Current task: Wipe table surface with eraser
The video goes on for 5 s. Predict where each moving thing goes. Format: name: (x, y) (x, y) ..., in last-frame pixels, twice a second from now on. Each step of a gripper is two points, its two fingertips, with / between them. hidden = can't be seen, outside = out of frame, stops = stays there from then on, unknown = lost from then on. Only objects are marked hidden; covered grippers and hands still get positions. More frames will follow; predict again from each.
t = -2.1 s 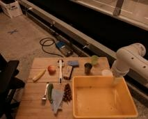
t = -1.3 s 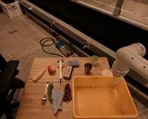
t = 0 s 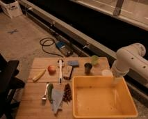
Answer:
robot's right gripper: (115, 85)/(111, 71) (109, 78)/(104, 65) (95, 74)/(88, 62) (95, 74)/(89, 62) (87, 71)/(79, 60) (74, 69)/(65, 61) (72, 70)/(63, 62) (73, 70)/(63, 62) (74, 73)/(65, 66) (74, 75)/(65, 68) (72, 75)/(63, 69)

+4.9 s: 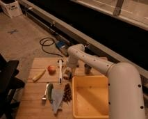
whiteboard eraser: (68, 73) (68, 73) (70, 74) (75, 74) (74, 73) (67, 74) (67, 76) (71, 76) (70, 75) (69, 75) (72, 73)
robot's right gripper: (73, 75)/(63, 69) (69, 76)/(62, 72) (68, 76)/(67, 76) (72, 78)/(71, 77) (72, 75)/(71, 74) (65, 75)/(64, 75) (64, 79)/(63, 79) (71, 77)/(70, 77) (70, 73)/(69, 72) (66, 76)/(65, 75) (71, 76)/(70, 75)

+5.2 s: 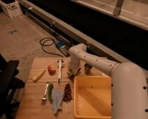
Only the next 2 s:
whiteboard eraser: (74, 72) (70, 69) (65, 74) (72, 74) (72, 71)
robot's right gripper: (71, 73)/(71, 72) (67, 70)/(66, 70) (63, 75)/(62, 75) (70, 77)/(69, 76) (70, 72)/(69, 71)

